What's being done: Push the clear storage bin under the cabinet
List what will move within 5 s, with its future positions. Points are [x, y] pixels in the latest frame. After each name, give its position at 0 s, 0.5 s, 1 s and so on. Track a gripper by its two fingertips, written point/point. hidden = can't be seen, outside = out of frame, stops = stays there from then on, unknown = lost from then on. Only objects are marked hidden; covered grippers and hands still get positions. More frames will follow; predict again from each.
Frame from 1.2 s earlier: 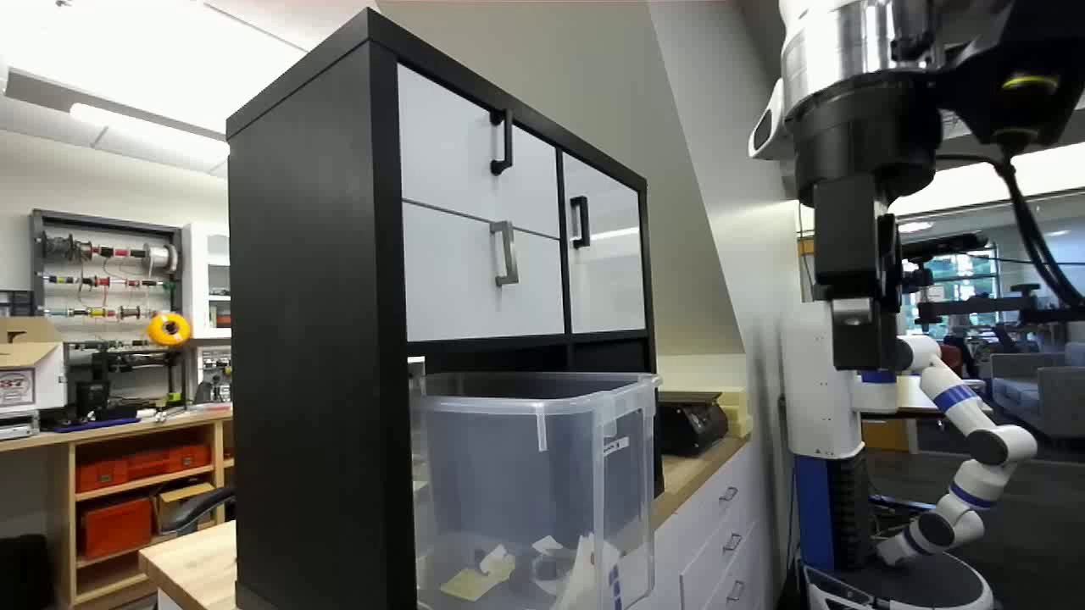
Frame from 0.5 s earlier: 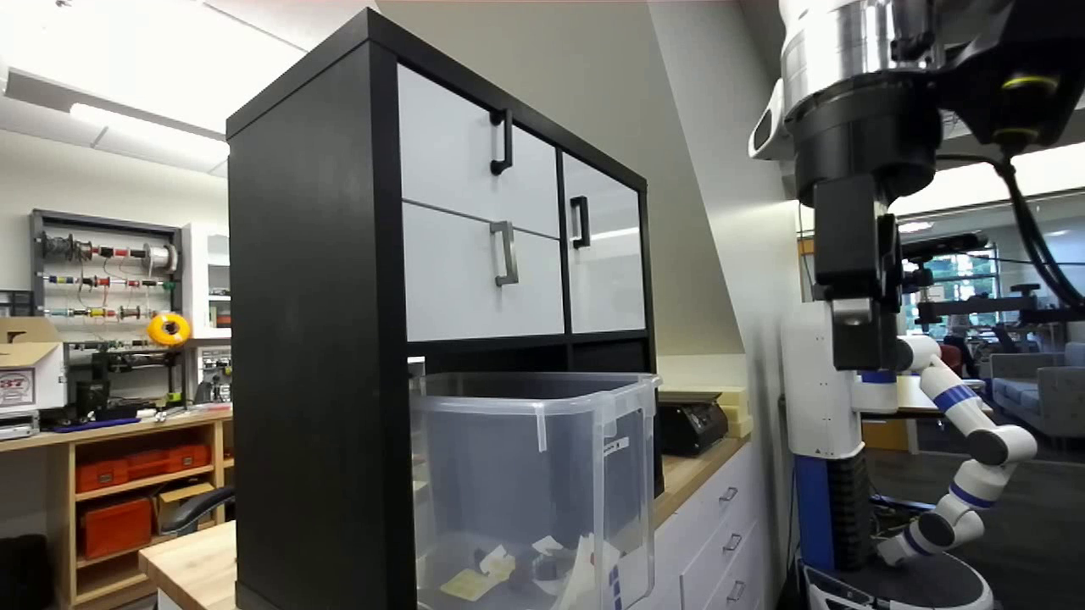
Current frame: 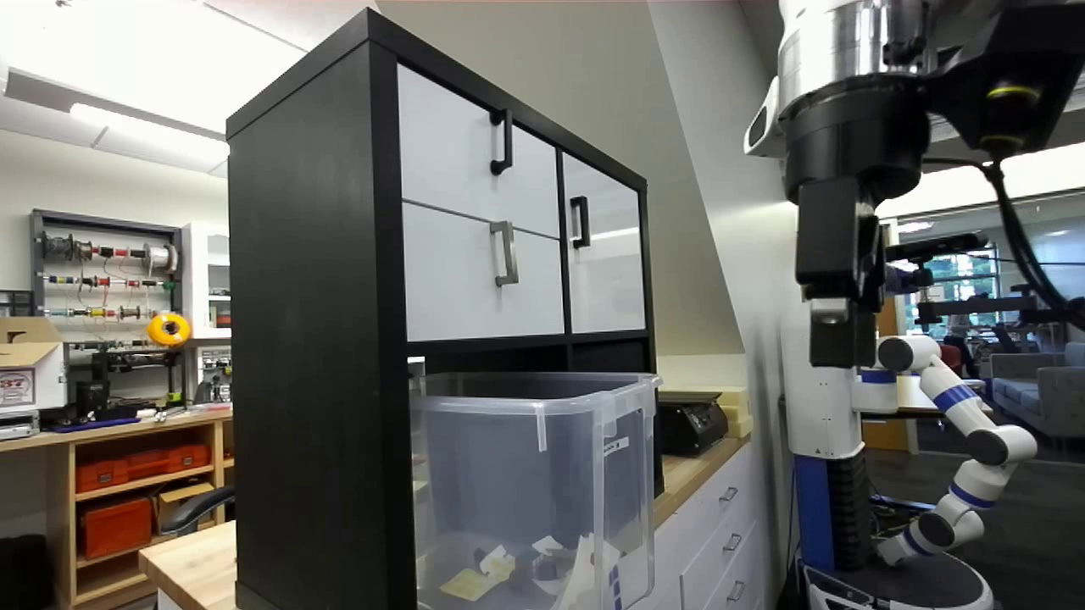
clear plastic storage bin: [512, 495] [512, 495] [512, 495] [512, 495] [512, 495] [512, 495] [512, 495] [511, 495] [505, 494] [488, 493] [468, 491]
gripper: [856, 367]/[834, 368] [768, 391]/[737, 402] [709, 413]/[681, 428] [686, 407]/[659, 422] [687, 411]/[660, 427] [681, 424]/[658, 445] [678, 423]/[657, 446] [667, 443]/[649, 469] [651, 447]/[633, 473] [633, 447]/[614, 473] [606, 446]/[585, 472]

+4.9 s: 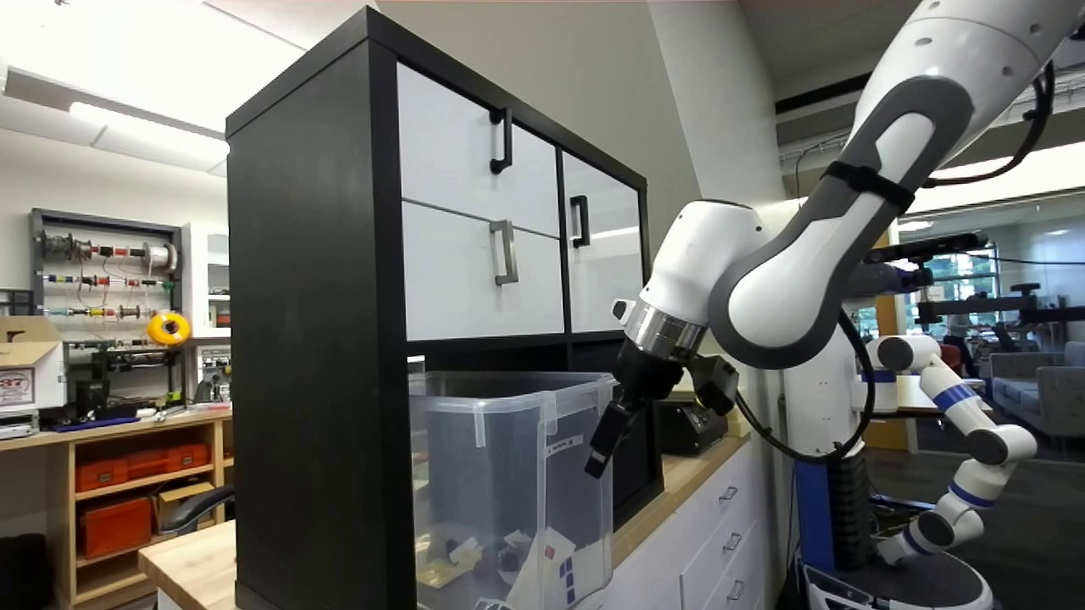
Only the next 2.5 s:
clear plastic storage bin: [473, 491] [454, 489] [437, 486] stops
gripper: [615, 446]/[594, 473] [586, 444]/[563, 470] [567, 442]/[542, 468] [565, 440]/[541, 468] [586, 443]/[562, 472] [624, 439]/[600, 472]

